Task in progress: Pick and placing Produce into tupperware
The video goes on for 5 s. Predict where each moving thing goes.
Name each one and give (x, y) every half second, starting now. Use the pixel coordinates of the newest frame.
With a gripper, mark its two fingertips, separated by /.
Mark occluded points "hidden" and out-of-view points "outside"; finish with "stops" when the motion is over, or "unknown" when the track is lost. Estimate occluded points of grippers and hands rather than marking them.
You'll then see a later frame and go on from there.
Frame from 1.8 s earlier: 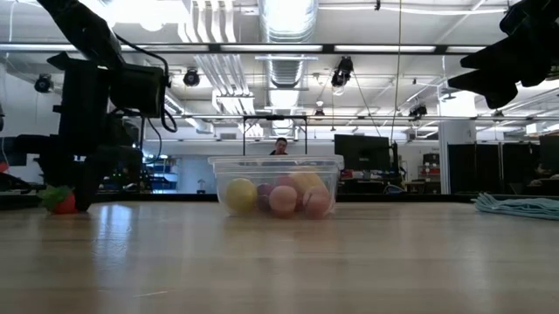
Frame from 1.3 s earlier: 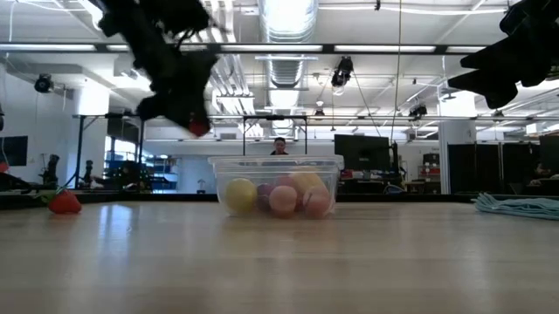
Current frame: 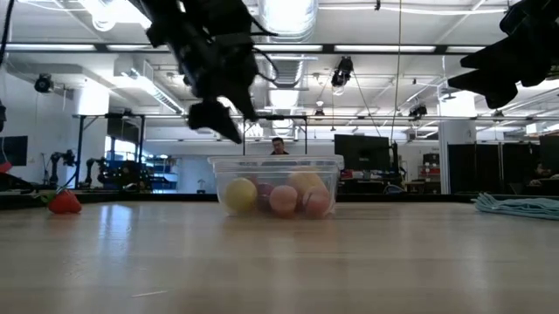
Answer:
red strawberry: (63, 202) (63, 202) (63, 202) (63, 202) (66, 202) (134, 182) (155, 189) (177, 195) (195, 201) stops
robot's left gripper: (240, 141)/(253, 122) (95, 153)/(100, 153) (67, 186)/(69, 189) (51, 204)/(49, 208) (59, 205)/(58, 207) (130, 177)/(134, 175) (233, 126)/(237, 120) (197, 152)/(185, 151) (203, 184)/(184, 187) (207, 195)/(189, 200) (202, 201)/(190, 205)

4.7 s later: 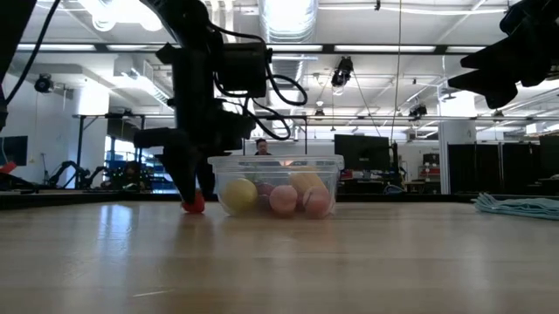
red strawberry: (193, 201) (191, 201) (191, 201) (200, 175) (248, 118) (277, 110) (279, 149) (279, 184) stops
robot's left gripper: (205, 197)/(190, 200) (200, 206)/(187, 210) (199, 205)/(190, 208) (201, 190)/(191, 193) (254, 121)/(249, 123) (285, 117)/(284, 115) (280, 134)/(287, 128) (275, 94)/(282, 82) (240, 82)/(245, 65) (209, 84)/(209, 54) (174, 69)/(162, 32)

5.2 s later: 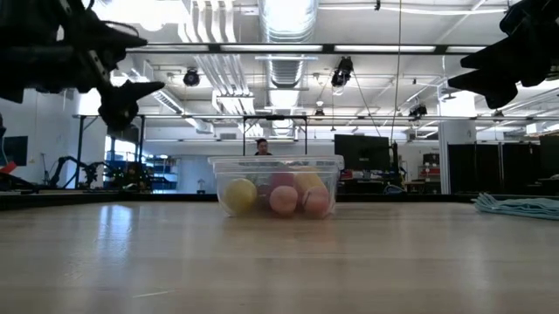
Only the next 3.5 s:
robot's left gripper: (164, 81)/(151, 44) (146, 132)/(138, 101) (134, 167)/(129, 140) (124, 188)/(121, 164) (113, 207)/(111, 186) (111, 212)/(110, 193) (122, 204)/(120, 182) (122, 204)/(121, 183)
robot's right gripper: (460, 66)/(449, 84) (460, 66)/(449, 84) (460, 66)/(449, 84) (460, 66)/(449, 84) (460, 67)/(449, 84) (463, 84)/(452, 98) stops

